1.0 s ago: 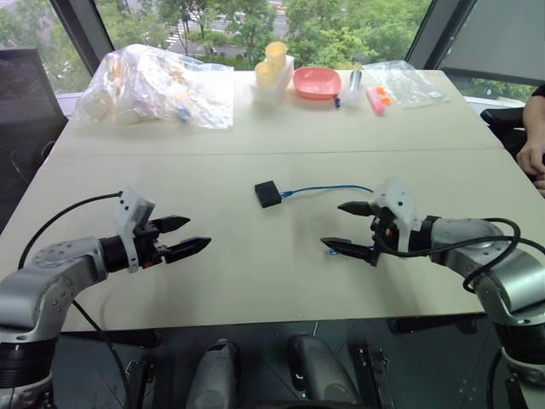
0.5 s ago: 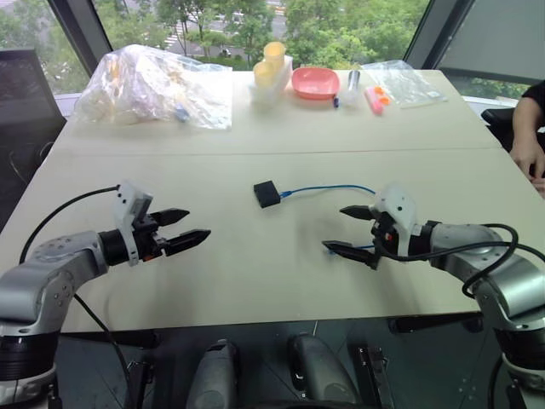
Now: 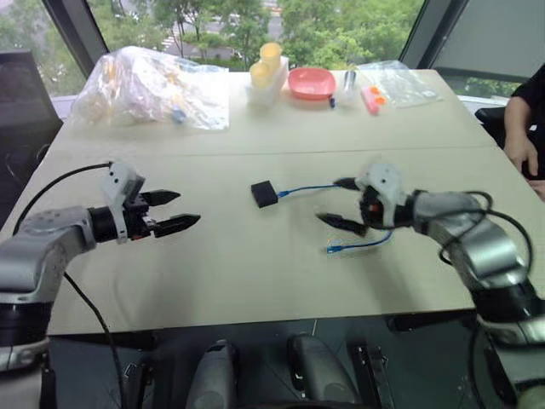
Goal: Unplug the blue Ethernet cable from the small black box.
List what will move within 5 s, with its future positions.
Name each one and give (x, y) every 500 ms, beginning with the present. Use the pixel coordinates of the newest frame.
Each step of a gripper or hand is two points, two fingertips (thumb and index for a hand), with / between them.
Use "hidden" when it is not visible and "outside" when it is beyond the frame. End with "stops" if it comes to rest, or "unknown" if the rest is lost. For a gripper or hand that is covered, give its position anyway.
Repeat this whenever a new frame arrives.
small black box: (264, 194) (261, 194) (256, 197) (269, 101) (261, 117) (256, 137) (256, 141) (254, 144) (251, 147) stops
blue Ethernet cable: (351, 211) (347, 212) (342, 216) (345, 175) (343, 181) (341, 187) (341, 188) (340, 193) (339, 200) stops
left gripper: (181, 194)/(201, 216) (185, 188)/(198, 215) (175, 201)/(192, 228) (203, 125)/(218, 135) (253, 117)/(266, 127) (253, 120)/(263, 129) (254, 128)/(260, 133) (251, 130)/(257, 135) (248, 131)/(254, 137) stops
right gripper: (333, 182)/(316, 215) (284, 175)/(275, 203) (273, 199)/(271, 206) (284, 112)/(283, 117) (278, 126)/(278, 131) (275, 142)/(274, 148) (274, 146)/(273, 152) (274, 147)/(268, 167) (272, 148)/(263, 171) (272, 145)/(264, 166) (267, 150)/(263, 163)
human hand on the left: (535, 175)/(519, 174) (536, 172)/(521, 173) (522, 171)/(509, 173) (534, 170)/(520, 174) (532, 167)/(519, 172) (530, 167)/(515, 168) (533, 168)/(519, 170) (534, 166)/(521, 172) stops

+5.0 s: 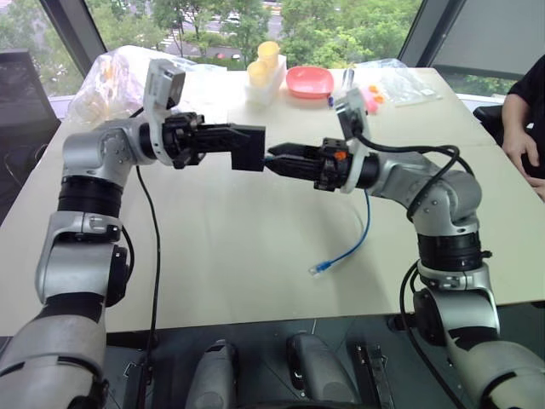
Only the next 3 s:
small black box: (249, 148) (249, 148) (250, 148) (247, 147) (245, 145) (243, 143) (250, 136)
blue Ethernet cable: (341, 204) (341, 204) (341, 204) (339, 202) (350, 205) (361, 207) (376, 202)
right gripper: (267, 150)/(263, 163) (265, 153)/(262, 161) (266, 153)/(263, 162) (271, 153)/(264, 165) (289, 159)/(284, 168) (306, 165)/(303, 171) (311, 178)/(309, 181)
human hand on the left: (537, 165)/(525, 177) (537, 165)/(525, 177) (537, 165)/(525, 177) (537, 166)/(525, 177) (539, 167)/(528, 179) (541, 168)/(531, 180) (543, 170)/(536, 182)

